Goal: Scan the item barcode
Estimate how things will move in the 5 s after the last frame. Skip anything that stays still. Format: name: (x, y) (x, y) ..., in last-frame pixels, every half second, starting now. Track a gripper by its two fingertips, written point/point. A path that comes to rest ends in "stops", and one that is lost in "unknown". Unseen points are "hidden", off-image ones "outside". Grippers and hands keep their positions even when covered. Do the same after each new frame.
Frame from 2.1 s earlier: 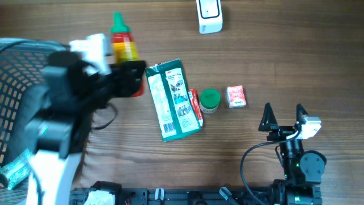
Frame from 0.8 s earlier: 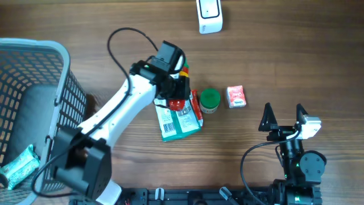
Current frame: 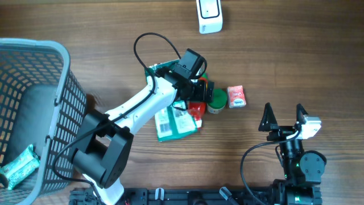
small light teal packet: (18, 167) (18, 167) (18, 167) (18, 167) (18, 167) hidden (18, 167) (15, 135) (64, 84) (152, 40) (236, 49)
robot's left gripper: (188, 94)/(213, 96) (171, 59)/(202, 65) (28, 60)/(63, 35) outside (24, 165)/(20, 143) (30, 172)/(24, 144) (32, 179)/(27, 160) (31, 159)/(29, 153) (33, 62)/(35, 54) (160, 42)/(168, 41) (240, 59)/(245, 60)

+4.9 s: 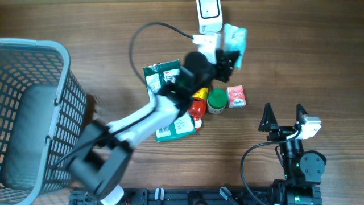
small light teal packet: (234, 46) (243, 65) (250, 80) (249, 78) (249, 77) (249, 77) (249, 77) (249, 77) hidden hidden hidden
robot's left gripper: (234, 51)/(240, 53) (243, 70)/(249, 72) (240, 72)/(249, 74) (164, 78)/(180, 80) (106, 122)/(141, 127) (84, 122)/(119, 111) (88, 115)/(122, 103) (92, 114)/(124, 103) stops
robot's right gripper: (268, 104)/(297, 104) (268, 104)/(297, 104) (268, 104)/(297, 104) (268, 104)/(297, 104) (270, 103)/(299, 105) (262, 103)/(271, 109) (250, 102)/(257, 114) (243, 67)/(257, 73) (228, 73)/(237, 75) (227, 88)/(238, 91) (232, 96)/(233, 97)

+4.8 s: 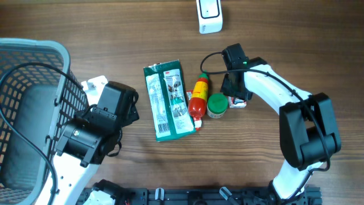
small red and white pack: (237, 97) (233, 107) (210, 117) (204, 104) (206, 95) (209, 72) (206, 37) (217, 8) (281, 2) hidden hidden
robot's right gripper: (231, 92)/(237, 94) (230, 100)/(230, 100) (213, 112)/(213, 113) (209, 100)/(209, 100) (205, 94)/(205, 94) (229, 59)/(229, 60) outside (209, 5)/(209, 6) outside outside outside

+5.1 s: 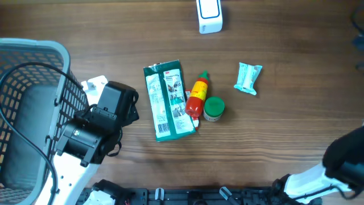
small light teal packet: (248, 79) (251, 79) (255, 79) (257, 79) (258, 80) (266, 82) (263, 80) stops
robot's right gripper: (363, 37)/outside (243, 58)/(259, 66) (243, 79)/(243, 79) (246, 69)/(246, 69) (254, 79)/(254, 79) (243, 81)/(256, 98) (254, 47)/(271, 75) (262, 54)/(282, 80) (253, 70)/(279, 79) (248, 80)/(271, 89) (247, 72)/(272, 88)

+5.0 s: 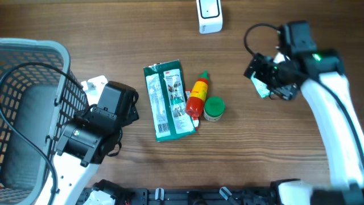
small light teal packet: (263, 80) (263, 80) (258, 87) (251, 95) (246, 97) (248, 70) (250, 43) (241, 14) (225, 2) (218, 2) (217, 2)
robot's right gripper: (247, 72)/(272, 88) (254, 85)/(269, 106) (263, 74)/(270, 92) (262, 89)/(263, 90) (251, 106)/(252, 107) (232, 117)/(232, 118) (259, 46)/(260, 45) (245, 16)/(246, 15) (223, 0)/outside outside outside

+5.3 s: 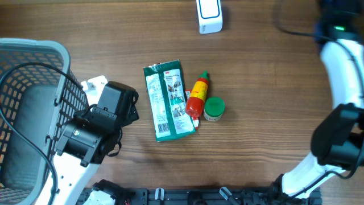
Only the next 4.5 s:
red sauce bottle with green cap: (197, 96) (197, 96) (198, 96) (198, 96) (198, 96) (203, 97) stops
jar with green lid: (213, 109) (213, 109) (214, 109) (215, 109) (216, 109) (225, 110) (231, 109) (231, 96) (231, 53) (219, 7)
robot's right gripper: outside outside (332, 8)/(356, 31) (221, 77)/(248, 89) (206, 107)/(231, 110) (209, 112)/(227, 116) (222, 100)/(239, 104) (220, 110)/(237, 115) (220, 49)/(238, 50) (211, 3)/outside

